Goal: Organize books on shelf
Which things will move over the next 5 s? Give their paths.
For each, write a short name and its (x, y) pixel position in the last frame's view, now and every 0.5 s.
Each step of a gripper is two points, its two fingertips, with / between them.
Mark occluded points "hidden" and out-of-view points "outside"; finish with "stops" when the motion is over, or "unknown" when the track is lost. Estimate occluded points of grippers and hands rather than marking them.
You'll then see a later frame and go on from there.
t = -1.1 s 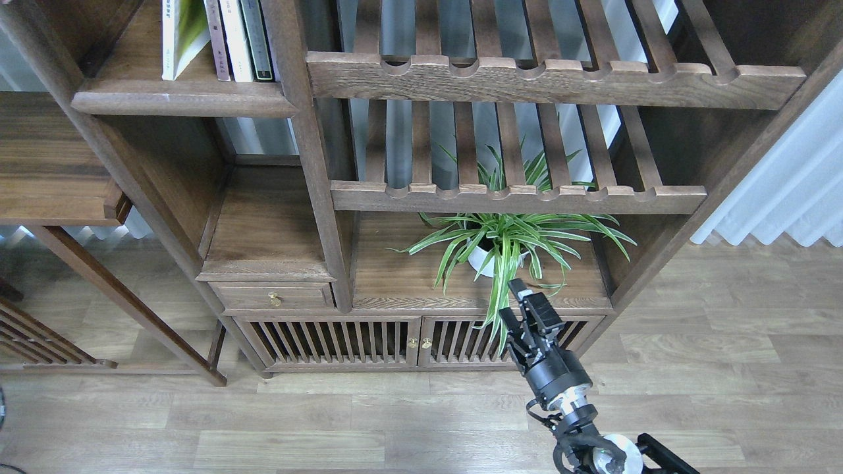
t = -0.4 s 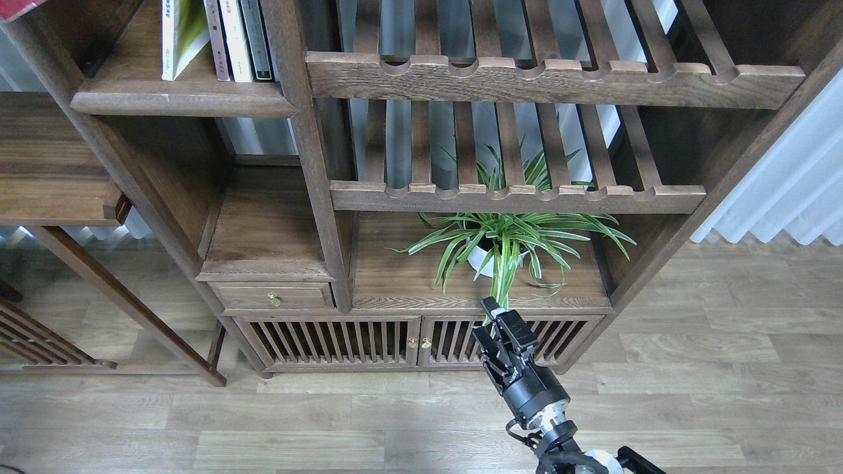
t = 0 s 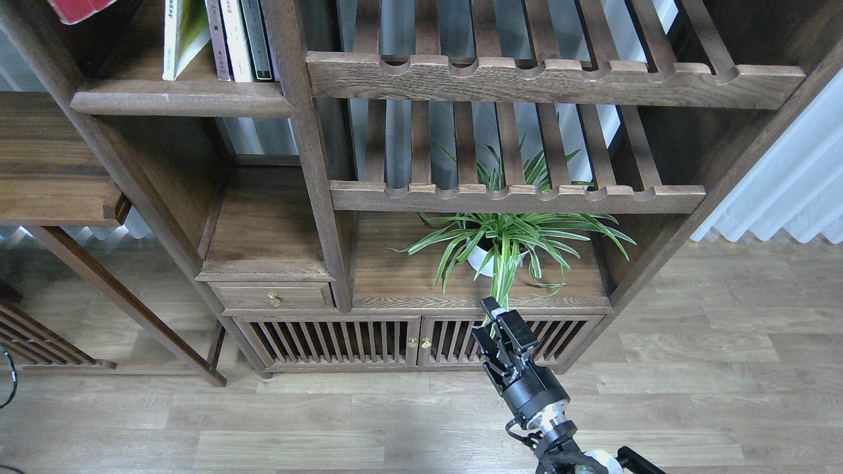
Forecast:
red book: (80, 7) (26, 3) (69, 10) (91, 8) (105, 4) (114, 4) (123, 4) (133, 15) (135, 32) (145, 34) (150, 33)
robot's right gripper: (502, 308)/(460, 323) (503, 309)/(461, 324) (495, 314)/(453, 331) (494, 319)/(452, 337) (495, 326)/(454, 344) (499, 327)/(457, 344) (494, 325)/(453, 342) (493, 323)/(452, 341) stops

